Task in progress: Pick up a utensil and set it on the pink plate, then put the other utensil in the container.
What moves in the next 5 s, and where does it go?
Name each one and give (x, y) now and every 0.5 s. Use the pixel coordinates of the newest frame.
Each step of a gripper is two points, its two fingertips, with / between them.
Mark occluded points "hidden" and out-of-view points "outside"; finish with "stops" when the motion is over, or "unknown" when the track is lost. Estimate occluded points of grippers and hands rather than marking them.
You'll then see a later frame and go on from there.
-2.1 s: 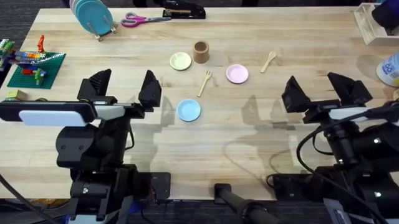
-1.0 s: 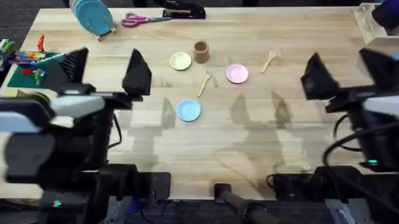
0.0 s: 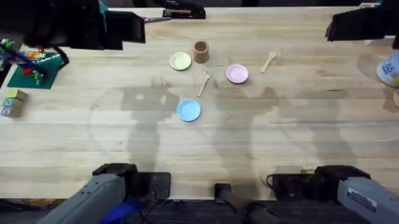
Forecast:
robot's left gripper: (84, 34)/(129, 35) (101, 49)/(140, 49) (110, 48)/(148, 49) (156, 48)/(190, 58) (185, 66)/(212, 78) (191, 76)/(213, 88) (192, 77)/(213, 85) (190, 74)/(210, 82) (193, 75)/(208, 81) (202, 77)/(203, 78) (203, 77)/(203, 78)
robot's right gripper: (326, 31)/(373, 29) (302, 48)/(340, 48) (302, 45)/(340, 45) stops

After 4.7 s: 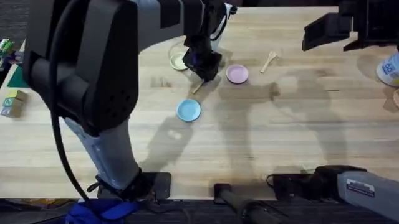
wooden fork: (202, 83) (202, 83) (201, 70) (214, 68) (228, 66) (236, 68) (235, 75) (237, 76) stops
robot's left gripper: (203, 78)/(203, 78) (203, 77)/(203, 77) (203, 61)/(203, 61) (219, 51)/(219, 51) (234, 52)/(234, 53) (241, 58)/(241, 58) (237, 68)/(237, 68) (237, 68)/(238, 69) (228, 64)/(248, 71) (226, 63)/(250, 72) (214, 38)/(243, 47)

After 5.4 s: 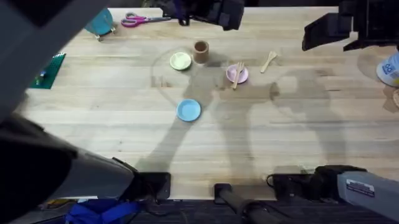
robot's left gripper: (186, 18)/(221, 24) (140, 31)/(179, 34) (120, 32)/(162, 34) (133, 38)/(162, 50) (154, 37)/(172, 54) (155, 37)/(173, 54) (155, 37)/(173, 54) (155, 37)/(173, 54) (155, 37)/(173, 54) (156, 40)/(173, 57) (156, 40)/(173, 57)
robot's right gripper: (302, 45)/(340, 45) (302, 45)/(340, 45) (301, 45)/(339, 45) (301, 46)/(338, 45) (301, 46)/(338, 45) (313, 34)/(354, 43) (297, 33)/(332, 47) (272, 41)/(297, 56) (259, 48)/(280, 63) (255, 51)/(276, 65) (257, 54)/(276, 66)

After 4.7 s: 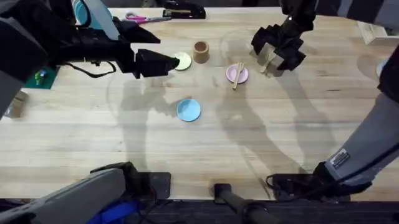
wooden spoon: (269, 62) (269, 62) (269, 61) (270, 59) (275, 56) (272, 36) (263, 6) hidden hidden hidden hidden
robot's right gripper: (256, 53)/(275, 65) (258, 55)/(276, 66) (267, 58)/(269, 60) (268, 58)/(269, 58) (274, 61)/(274, 61) (280, 27)/(280, 28) outside outside outside outside outside

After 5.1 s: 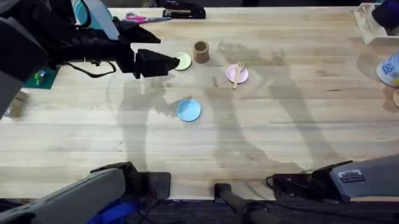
wooden spoon: hidden hidden (203, 1) (198, 10) (197, 22) (196, 34) (196, 42) (196, 47) stops
robot's right gripper: outside outside outside outside (191, 16)/(191, 16) (191, 30)/(191, 30) (192, 41)/(192, 40) (192, 54)/(191, 28) (188, 40)/(191, 18) (196, 31)/(209, 15) (217, 44)/(234, 28)

